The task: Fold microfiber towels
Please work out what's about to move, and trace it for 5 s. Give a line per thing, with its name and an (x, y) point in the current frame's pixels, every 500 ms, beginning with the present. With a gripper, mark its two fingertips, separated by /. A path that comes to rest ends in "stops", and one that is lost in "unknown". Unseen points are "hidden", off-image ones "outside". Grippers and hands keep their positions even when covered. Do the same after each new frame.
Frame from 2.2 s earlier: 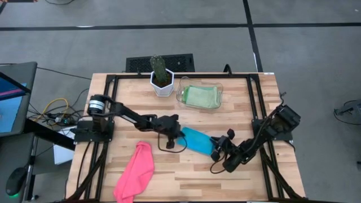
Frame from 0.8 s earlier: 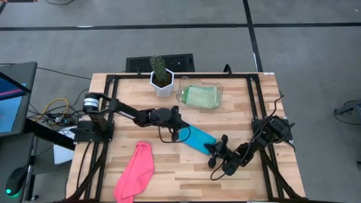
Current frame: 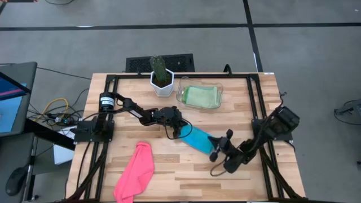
blue microfiber towel: (197, 139) (197, 138) (197, 138) (197, 138) (197, 138) (196, 138) (194, 137) (193, 137) (194, 132) (198, 110) (194, 80)
robot's left gripper: (187, 125)/(187, 125) (187, 124)/(187, 124) (184, 121)/(184, 123) (176, 122)/(179, 127) (176, 120)/(180, 126) (176, 120)/(179, 125) (178, 122)/(181, 127) (180, 126)/(184, 131) (180, 126)/(182, 131) (168, 108)/(172, 113) (163, 105)/(167, 112)
robot's right gripper: (207, 137)/(208, 137) (209, 137)/(210, 136) (213, 150)/(215, 147) (221, 149)/(226, 147) (215, 145)/(220, 144) (209, 142)/(215, 143) (207, 138)/(213, 140) (208, 139)/(210, 139) (205, 135)/(205, 135) (203, 106)/(204, 106) (199, 80)/(199, 79)

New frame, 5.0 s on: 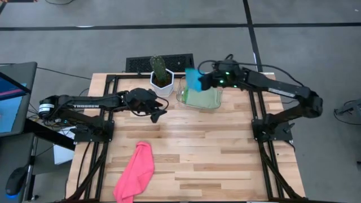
blue microfiber towel: (194, 80) (193, 86) (191, 86) (188, 85) (188, 90) (191, 94) (198, 96) (200, 97) stops
robot's right gripper: (199, 80)/(199, 79) (196, 82)/(197, 82) (188, 80)/(189, 80) (189, 83)/(189, 83) (186, 89)/(187, 89) (199, 89)/(199, 89) (210, 93)/(211, 93) (212, 96)/(217, 94) (213, 92)/(216, 91) (216, 96)/(217, 96) (216, 102)/(216, 102)

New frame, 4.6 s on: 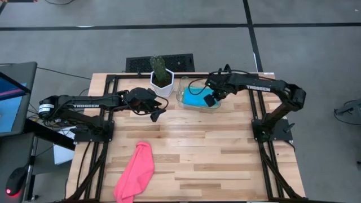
robot's left gripper: (162, 104)/(166, 110) (162, 104)/(166, 110) (163, 109)/(166, 115) (161, 110)/(165, 116) (146, 127)/(149, 134) (146, 158)/(147, 167) (144, 172)/(145, 182) (140, 175)/(142, 183) (142, 179)/(143, 182) (135, 179)/(138, 187) (133, 179)/(137, 186)
robot's right gripper: (216, 97)/(216, 96) (216, 102)/(216, 102) (214, 93)/(214, 93) (217, 100)/(217, 100) (216, 94)/(217, 93) (209, 127)/(211, 123) (208, 140)/(211, 135) (207, 141)/(209, 136) (199, 137)/(201, 132) (201, 138)/(203, 133) (201, 140)/(203, 135)

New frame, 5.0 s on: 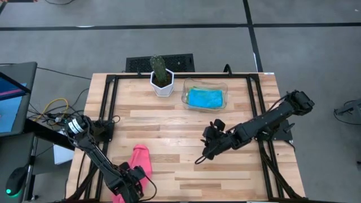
robot's left gripper: (133, 179)/(137, 186) (138, 181)/(139, 184) (143, 183)/(143, 183) (140, 195)/(140, 195) (132, 198)/(132, 198) (129, 201)/(129, 201) (127, 200)/(127, 200) (129, 202)/(129, 202) (124, 189)/(124, 189) (125, 188)/(125, 188) (131, 186)/(131, 186)
robot's right gripper: (201, 140)/(203, 135) (201, 140)/(203, 135) (195, 143)/(197, 137) (179, 153)/(178, 147) (163, 160)/(159, 154) (154, 157)/(149, 153) (155, 156)/(149, 152) (156, 161)/(150, 157) (157, 166)/(152, 162) (156, 171)/(151, 167) (154, 170)/(149, 165)

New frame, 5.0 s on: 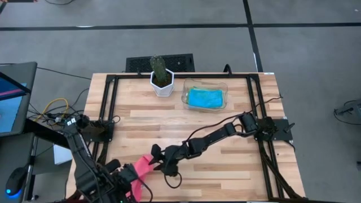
pink microfiber towel: (137, 178) (139, 178) (142, 180) (144, 180) (158, 171) (186, 163) (195, 160) (202, 164) (209, 173) stops
robot's left gripper: (131, 186)/(131, 186) (133, 182)/(133, 182) (138, 181)/(138, 181) (136, 184)/(136, 184) (141, 178)/(141, 178) (150, 165)/(150, 165) (173, 151)/(173, 151) (197, 157)/(196, 158) (197, 163)/(197, 163) (199, 143)/(199, 145) (218, 150)/(215, 157)
robot's right gripper: (154, 170)/(149, 165) (154, 173)/(149, 167) (150, 164)/(146, 158) (153, 155)/(153, 155) (184, 148)/(183, 147) (205, 145)/(205, 145) (211, 154)/(210, 153) (220, 165)/(220, 164) (232, 177)/(232, 176) (227, 173)/(227, 172) (232, 179)/(232, 178)

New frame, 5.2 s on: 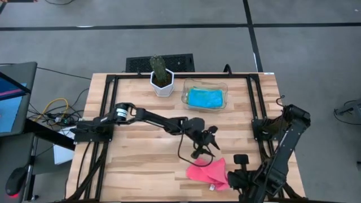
pink microfiber towel: (209, 173) (209, 173) (209, 174) (210, 175) (210, 176) (206, 167) (200, 156) (195, 143) (179, 126) (156, 116) (161, 125)
robot's left gripper: (219, 151)/(215, 158) (222, 156)/(216, 161) (230, 159)/(224, 164) (228, 162)/(223, 167) (223, 162)/(221, 164) (215, 158)/(215, 158) (190, 143)/(190, 143) (176, 115)/(176, 115) (158, 99)/(158, 99) (159, 108)/(159, 108) (159, 111)/(159, 111)
robot's right gripper: (233, 179)/(232, 178) (237, 180)/(237, 179) (237, 181)/(237, 179) (238, 183)/(238, 181) (237, 185)/(237, 183) (238, 185)/(238, 184) (230, 181)/(230, 180) (217, 150)/(217, 149) (223, 150)/(223, 149) (206, 143)/(206, 140) (178, 141)/(181, 133)

